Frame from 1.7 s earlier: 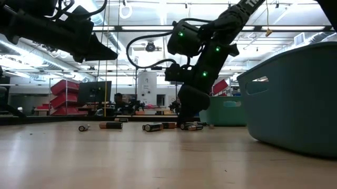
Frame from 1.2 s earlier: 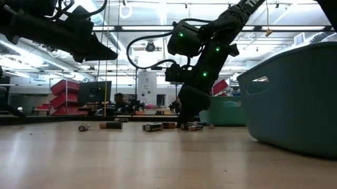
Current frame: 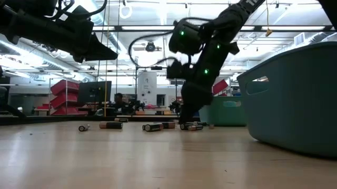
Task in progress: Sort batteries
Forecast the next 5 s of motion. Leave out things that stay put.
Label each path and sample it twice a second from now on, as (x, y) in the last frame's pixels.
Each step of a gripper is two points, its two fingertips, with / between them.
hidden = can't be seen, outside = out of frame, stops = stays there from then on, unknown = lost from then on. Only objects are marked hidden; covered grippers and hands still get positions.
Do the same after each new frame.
small black and copper battery: (180, 121) (184, 88) (202, 85) (219, 82) hidden hidden hidden hidden hidden hidden hidden
robot's right gripper: (180, 122)/(180, 122) (182, 88)/(182, 88) (210, 72)/(209, 72) (220, 80)/(219, 80) (226, 95)/(226, 95) (228, 103)/(228, 103) (228, 103)/(228, 103) (229, 104)/(228, 103) (215, 76)/(215, 76) (195, 62)/(195, 62) (184, 90)/(184, 90)

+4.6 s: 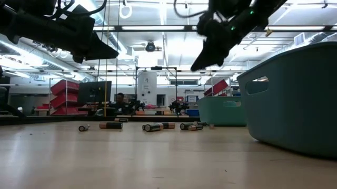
small black and copper battery: (198, 125) (198, 125) (198, 125) (198, 125) (198, 125) (198, 125) (198, 125) (198, 125) (197, 125) (192, 126) (189, 127)
medium black and copper battery: (195, 128) (195, 128) (195, 128) (195, 128) (195, 128) (197, 128) (200, 128) (200, 128) (200, 128) (218, 131) (234, 134)
large black and copper battery: (189, 127) (189, 127) (189, 127) (189, 127) (189, 127) (189, 127) (190, 127) (191, 127) (192, 127) (197, 127) (199, 127)
robot's left gripper: (117, 56)/(118, 55) (116, 57)/(118, 55) (115, 63)/(117, 61) (116, 70)/(118, 69) stops
robot's right gripper: (192, 69)/(192, 69) (183, 94)/(183, 94) (191, 116)/(191, 116) (188, 118)/(188, 118) (188, 118)/(188, 118) (191, 121)/(191, 121) (191, 121)/(191, 120) (187, 119)/(186, 117) (188, 122)/(186, 120) (192, 127)/(190, 124) (190, 125)/(190, 125)

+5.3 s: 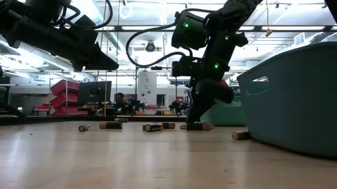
small black and copper battery: (189, 127) (190, 127) (191, 121) (192, 113) (193, 106) (206, 98) (222, 90) hidden hidden hidden hidden
robot's right gripper: (189, 125)/(189, 125) (191, 128)/(190, 126) (192, 135)/(191, 134) (190, 132)/(190, 132) (187, 109)/(187, 109) (201, 71)/(201, 71) (221, 82)/(221, 82) (225, 100)/(225, 100) (224, 99)/(225, 99) (224, 99)/(226, 98) (221, 80)/(222, 80)

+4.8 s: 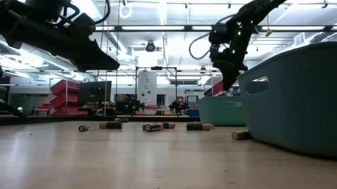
large black and copper battery: (111, 125) (111, 125) (111, 125) (111, 125) (111, 125) (112, 125) (123, 105) (150, 54) (168, 14) hidden hidden
robot's left gripper: (118, 68)/(119, 66) (111, 79)/(109, 77) (111, 80)/(109, 78) (111, 107)/(109, 106) (109, 128)/(106, 129) (108, 130)/(107, 131) (117, 120)/(116, 120) (151, 55)/(151, 54) (171, 8)/(171, 7) outside outside
robot's right gripper: (224, 90)/(226, 90) (217, 63)/(217, 64) (215, 47)/(214, 48) (214, 42)/(213, 43) (214, 42)/(213, 43) (214, 42)/(214, 43) (214, 38)/(214, 40) (187, 16)/(187, 18) outside outside outside

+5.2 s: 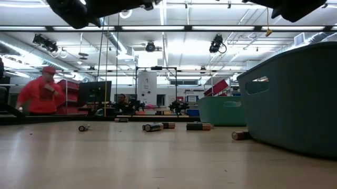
robot's left gripper: outside outside outside outside (200, 10)/(203, 7) (167, 45)/(170, 48) (141, 60)/(143, 64) (135, 66)/(138, 70) (135, 67)/(138, 71) (123, 81)/(126, 85) (119, 98)/(119, 100)
robot's right gripper: outside outside outside outside outside (224, 12)/(222, 14) (314, 74)/(308, 77) outside outside (298, 38)/(290, 45) (267, 28)/(262, 33)

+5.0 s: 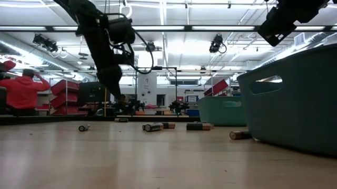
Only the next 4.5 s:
large black and copper battery: (121, 120) (121, 120) (121, 120) (121, 120) (121, 120) (128, 107) (144, 75) (172, 21) (180, 5) (180, 5)
robot's left gripper: (119, 98)/(119, 100) (120, 98)/(119, 99) (117, 114)/(117, 116) (119, 115)/(118, 117) (119, 122)/(119, 124) (117, 123)/(117, 123) (136, 86)/(136, 86) (170, 25)/(170, 25) (180, 8)/(180, 7) (180, 7)/(180, 7)
robot's right gripper: (267, 28)/(262, 33) (259, 28)/(255, 33) (255, 26)/(250, 30) (251, 28)/(247, 33) (251, 28)/(247, 33) (251, 29)/(247, 33) (243, 20)/(240, 24) outside outside outside

